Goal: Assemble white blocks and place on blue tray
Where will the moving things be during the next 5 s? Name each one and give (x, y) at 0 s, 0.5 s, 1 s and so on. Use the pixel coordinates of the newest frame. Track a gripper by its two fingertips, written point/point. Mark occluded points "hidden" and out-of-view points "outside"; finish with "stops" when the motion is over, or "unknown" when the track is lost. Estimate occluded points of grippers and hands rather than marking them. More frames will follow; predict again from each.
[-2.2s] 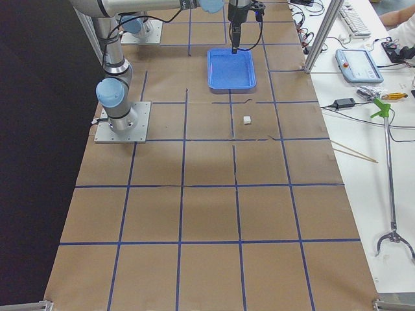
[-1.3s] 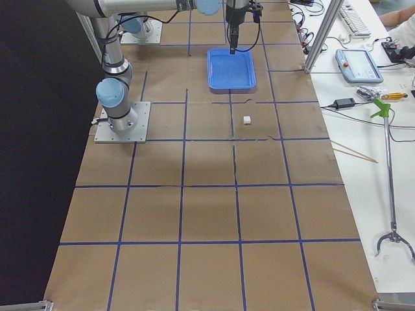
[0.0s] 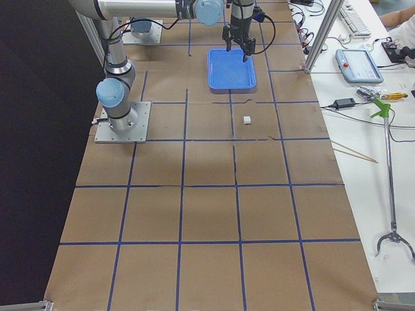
small white block: hidden hidden (232, 25) (233, 25) (235, 26) (236, 28) (235, 37) (229, 50) (225, 61) (224, 64) (224, 64)
right gripper: (228, 51)/(244, 62) (240, 77)/(261, 81) (247, 99)/(268, 100) (247, 109)/(266, 110) (244, 114)/(262, 115) (241, 118)/(257, 120) (242, 120)/(254, 122) (244, 119)/(253, 121) (246, 116)/(253, 117) (245, 107)/(253, 108) (238, 100)/(245, 101)
left gripper: outside outside (232, 26)/(232, 23) (233, 27)/(234, 23) (234, 28)/(236, 24) (234, 29)/(238, 26) (232, 38)/(238, 36) (226, 50)/(232, 49) (222, 60)/(228, 60) (220, 63)/(229, 62) (218, 62)/(232, 61)

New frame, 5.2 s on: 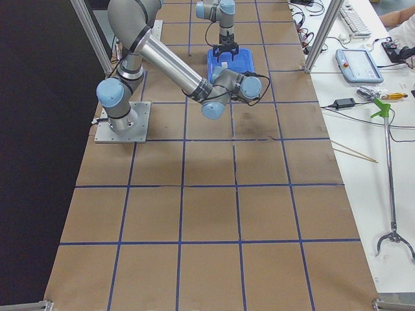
right gripper: (236, 98)/(243, 99) (231, 87)/(237, 88) (227, 80)/(234, 81) (225, 74)/(231, 76) (222, 69)/(228, 70) stops
left gripper: (217, 62)/(233, 60) (220, 47)/(236, 42) outside outside outside outside outside outside outside outside outside

